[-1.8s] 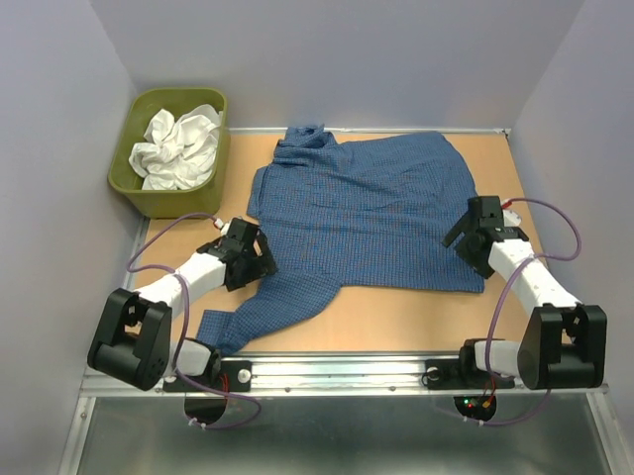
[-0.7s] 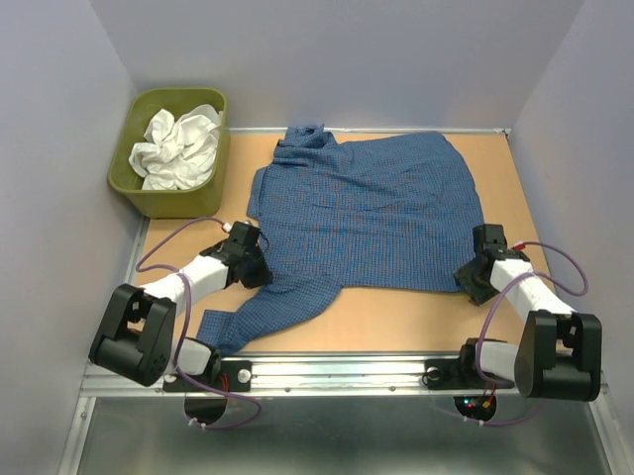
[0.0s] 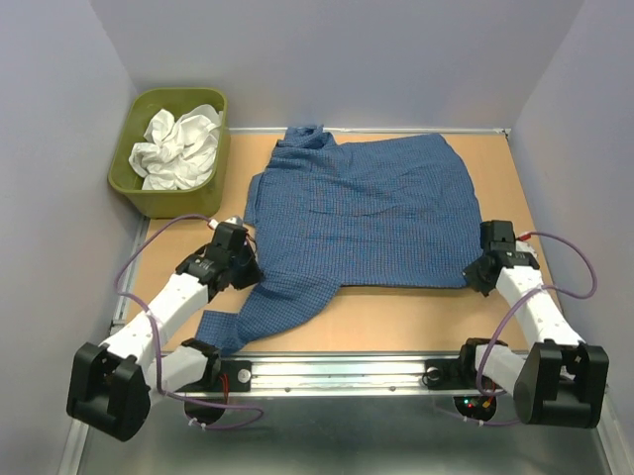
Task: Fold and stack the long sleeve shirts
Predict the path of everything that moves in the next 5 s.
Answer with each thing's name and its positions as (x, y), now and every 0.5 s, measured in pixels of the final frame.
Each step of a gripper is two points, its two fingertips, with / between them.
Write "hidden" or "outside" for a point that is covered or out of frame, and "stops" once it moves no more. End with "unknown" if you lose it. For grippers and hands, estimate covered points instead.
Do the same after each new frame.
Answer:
blue checked long sleeve shirt: (352, 223) (348, 214) (353, 210) (355, 207) stops
robot's left gripper: (263, 277)/(263, 277) (252, 251)/(252, 251) (259, 220)/(259, 220) (261, 213)/(261, 213) (265, 209)/(265, 209) (257, 204)/(263, 202) (257, 186)/(285, 178) (329, 235)/(343, 236) (333, 245)/(345, 246) (332, 243)/(343, 242) (302, 224)/(328, 219)
robot's right gripper: (473, 284)/(473, 284) (478, 251)/(478, 251) (469, 219)/(469, 219) (461, 213)/(461, 213) (457, 214)/(457, 214) (450, 198)/(464, 207) (393, 193)/(413, 205) (363, 225)/(379, 238) (409, 228)/(421, 245) (480, 232)/(485, 255) (457, 219)/(472, 238)

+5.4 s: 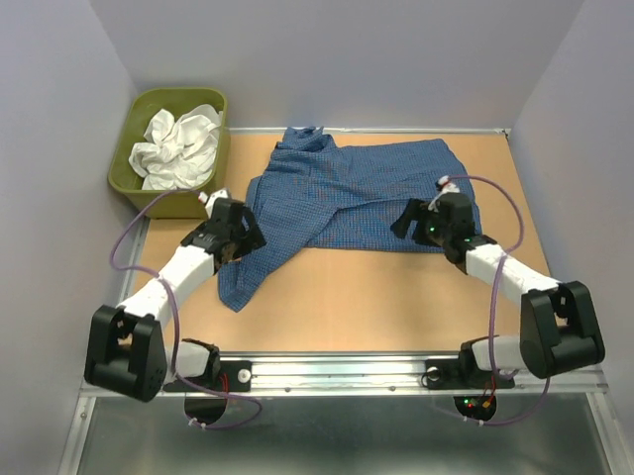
blue checked long sleeve shirt: (353, 203) (353, 203) (353, 203) (362, 198) (364, 196) stops
robot's left gripper: (234, 253)/(260, 242) (232, 269)/(249, 262) (253, 269)/(253, 269) (296, 232)/(296, 232) (310, 218)/(310, 218) (319, 207)/(319, 207) (327, 206)/(327, 205) (329, 200)/(329, 199) (329, 199)/(329, 198) (301, 199)/(319, 182) (267, 193)/(290, 181)
robot's right gripper: (393, 226)/(416, 232) (355, 257)/(379, 252) (345, 264)/(369, 256) (315, 271)/(338, 257) (315, 256)/(341, 241) (297, 247)/(324, 232) (300, 242)/(329, 233) (302, 233)/(332, 227) (325, 231)/(329, 231) (346, 210)/(346, 210) (342, 137)/(342, 137)

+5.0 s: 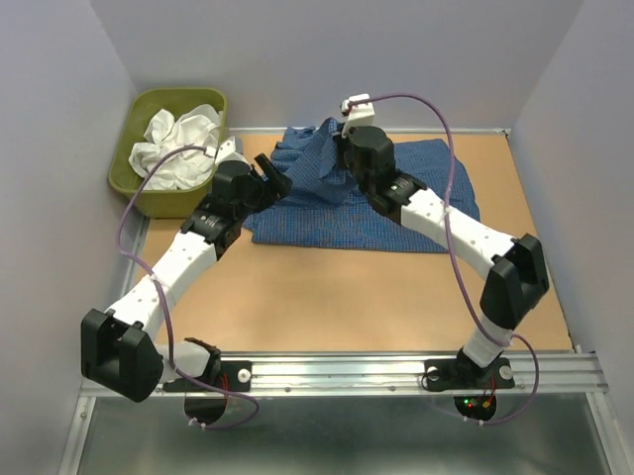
robot's left gripper: (267, 193)/(290, 182) (259, 230)/(279, 219) (266, 232)/(284, 221) (268, 231)/(286, 220) (270, 229)/(290, 216) (293, 236)/(303, 227) (286, 234)/(297, 220) (262, 222)/(275, 208) (246, 220)/(263, 208) (235, 220)/(254, 210) (231, 220)/(250, 210)
robot's right gripper: (342, 137)/(342, 137) (336, 120)/(336, 120) (350, 106)/(350, 106) (353, 98)/(353, 98) (360, 100)/(360, 100) (354, 101)/(354, 101) (340, 108)/(340, 108) (353, 172)/(353, 172) (371, 214)/(371, 214) (391, 187)/(391, 187) (376, 258)/(393, 231)

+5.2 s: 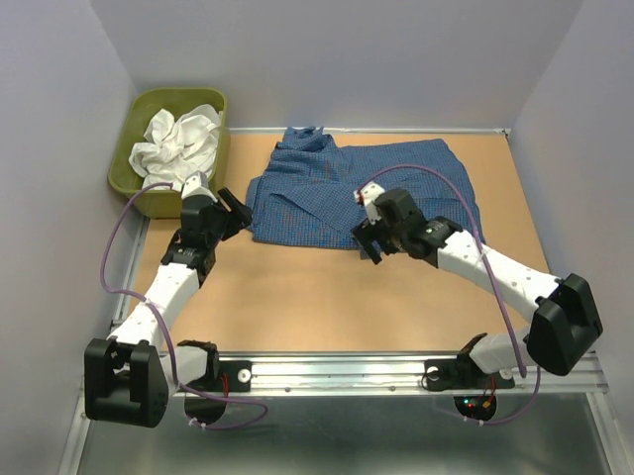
robot's left gripper: (230, 220)/(249, 210) (230, 219)/(249, 209) (232, 219)/(250, 208) (232, 220)/(251, 210) (233, 220)/(251, 210) (232, 220)/(251, 210) (232, 220)/(251, 210) (230, 221)/(249, 210) (236, 237)/(256, 223) (252, 240)/(269, 227) (261, 234)/(261, 234)
robot's right gripper: (372, 247)/(396, 227) (395, 219)/(412, 222) (389, 224)/(402, 224) (382, 225)/(393, 223) (385, 221)/(385, 221) (411, 196)/(411, 196) (427, 201)/(427, 201) (439, 196)/(443, 195) (455, 202)/(485, 214) (475, 231)/(491, 256) (474, 242)/(475, 242)

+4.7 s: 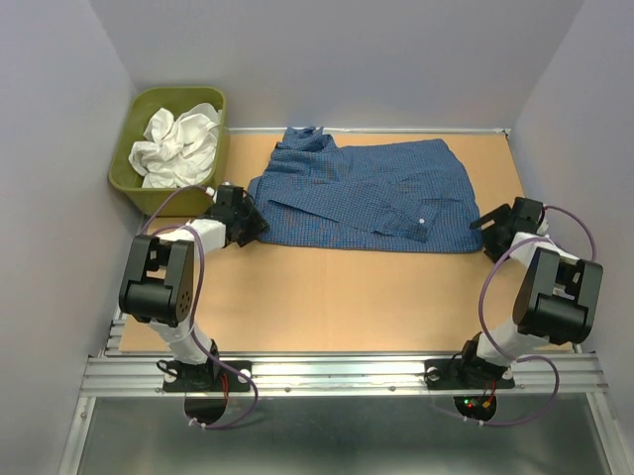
blue checked long sleeve shirt: (364, 195) (361, 201) (350, 224) stops
robot's left gripper: (256, 237)/(268, 228) (255, 241)/(255, 241) (235, 282)/(243, 275) (239, 251)/(255, 237) (259, 252)/(272, 242) (249, 270)/(259, 259) (245, 270)/(255, 258) (243, 262)/(254, 250) (244, 271)/(256, 259) stops
robot's right gripper: (471, 228)/(484, 250) (475, 250)/(475, 250) (478, 266)/(483, 276) (442, 233)/(458, 244) (400, 263)/(414, 269) (414, 274)/(414, 274) (429, 276)/(431, 277) (425, 251)/(438, 257) (422, 242)/(433, 249) (421, 246)/(431, 253) (425, 249)/(425, 249)

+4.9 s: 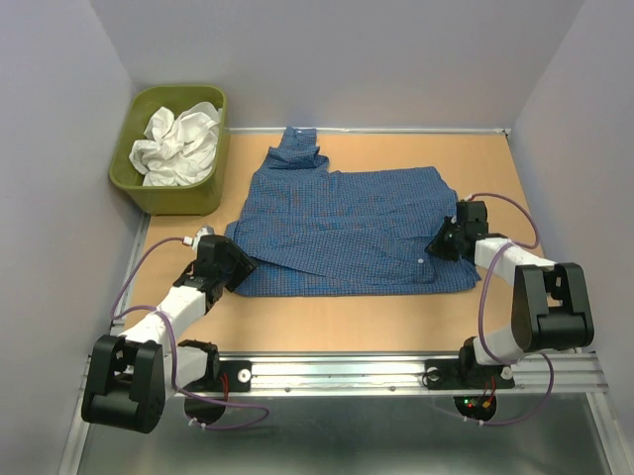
blue checked long sleeve shirt: (349, 227) (349, 227) (349, 227) (349, 227) (349, 226) (351, 226) (363, 225) (374, 225) (383, 225) (380, 227) (365, 235)
robot's left gripper: (245, 274)/(256, 263) (245, 275)/(256, 263) (244, 274)/(256, 262) (263, 240)/(272, 233) (272, 269)/(273, 268) (272, 269)/(273, 268) (270, 274)/(271, 273) (263, 251)/(274, 236) (307, 251)/(321, 240) (297, 260)/(305, 252) (268, 284)/(275, 273)
robot's right gripper: (425, 249)/(425, 249) (432, 242)/(432, 242) (433, 240)/(448, 249) (375, 215)/(394, 224) (311, 220)/(326, 226) (277, 233)/(292, 238) (327, 214)/(340, 223) (332, 216)/(345, 223) (343, 207)/(361, 213) (359, 224)/(379, 231) (360, 259)/(383, 263)

